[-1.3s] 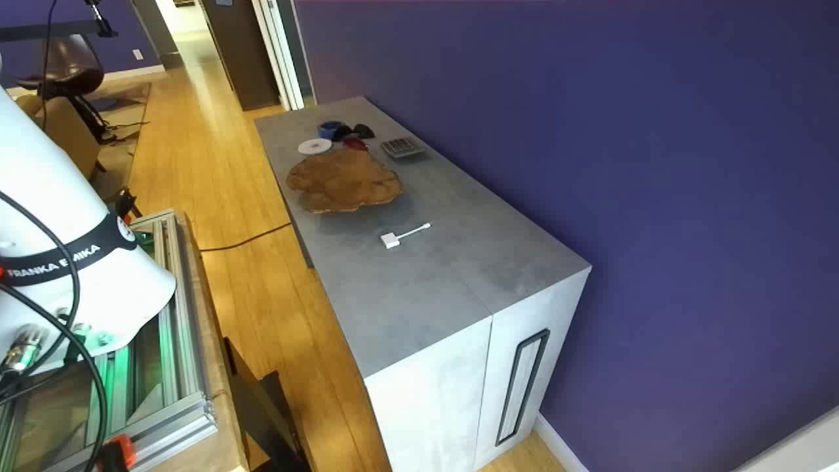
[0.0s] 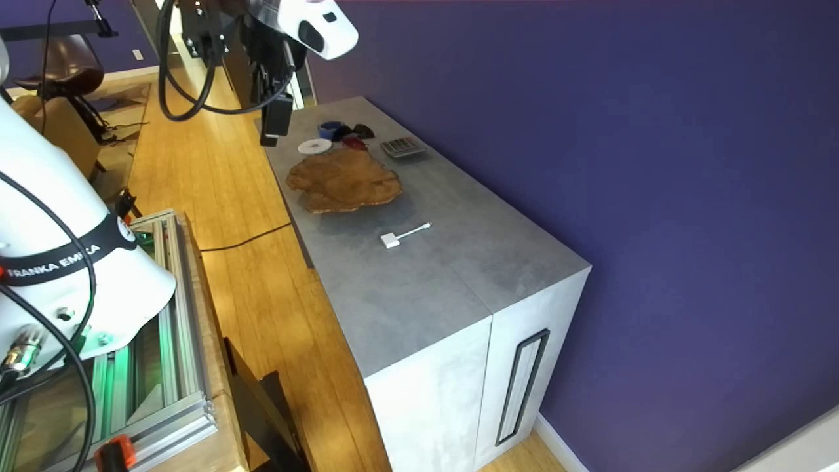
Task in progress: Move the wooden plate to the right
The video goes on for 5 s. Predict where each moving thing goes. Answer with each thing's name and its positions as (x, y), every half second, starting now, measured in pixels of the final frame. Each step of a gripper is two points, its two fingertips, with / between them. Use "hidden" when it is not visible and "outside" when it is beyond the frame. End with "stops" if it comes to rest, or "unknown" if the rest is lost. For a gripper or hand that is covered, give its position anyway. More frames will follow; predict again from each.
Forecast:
wooden plate: (343, 181) (343, 181) (343, 181) (343, 181) (343, 181) (343, 181) (343, 181) (343, 181) (343, 180) (369, 173) (384, 180)
gripper: (269, 145)/(260, 107) (303, 151)/(288, 110) (343, 177)/(328, 130) (354, 185)/(339, 139) (366, 219)/(359, 175) (363, 228)/(353, 190) (363, 217)/(354, 196) (360, 210)/(356, 204) (361, 210)/(360, 205) (385, 204)/(385, 198) (394, 210)/(394, 204)

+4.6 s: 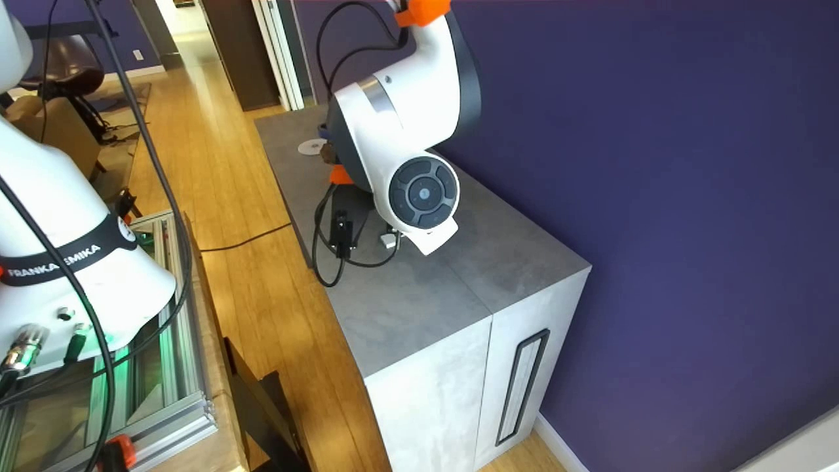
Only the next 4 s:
wooden plate: (375, 172) (386, 182) (397, 191) (417, 213) (437, 235) (451, 250) stops
gripper: (390, 203)/(390, 197) (394, 215)/(394, 208) (391, 228)/(391, 221) (422, 262)/(424, 255) (423, 284)/(425, 276) (432, 299)/(434, 292) (435, 327)/(446, 293) (403, 338)/(415, 275) (371, 225)/(367, 169)

